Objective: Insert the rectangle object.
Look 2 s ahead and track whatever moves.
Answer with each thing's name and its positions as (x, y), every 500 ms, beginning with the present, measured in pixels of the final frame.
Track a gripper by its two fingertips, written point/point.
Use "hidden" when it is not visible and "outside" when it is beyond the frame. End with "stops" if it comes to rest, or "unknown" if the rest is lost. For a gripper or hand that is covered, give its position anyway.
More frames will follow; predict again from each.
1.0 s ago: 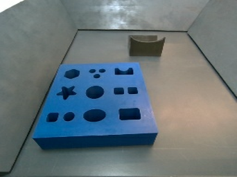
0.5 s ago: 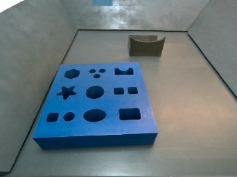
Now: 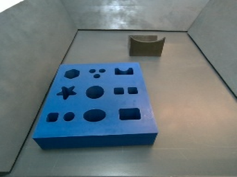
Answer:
light blue rectangular peg: hidden (134, 20) (142, 61) (140, 85) (132, 99)
robot gripper: outside (118, 16)/(151, 17) (127, 64)/(158, 62) (126, 90)/(155, 88) (119, 102)/(146, 101)

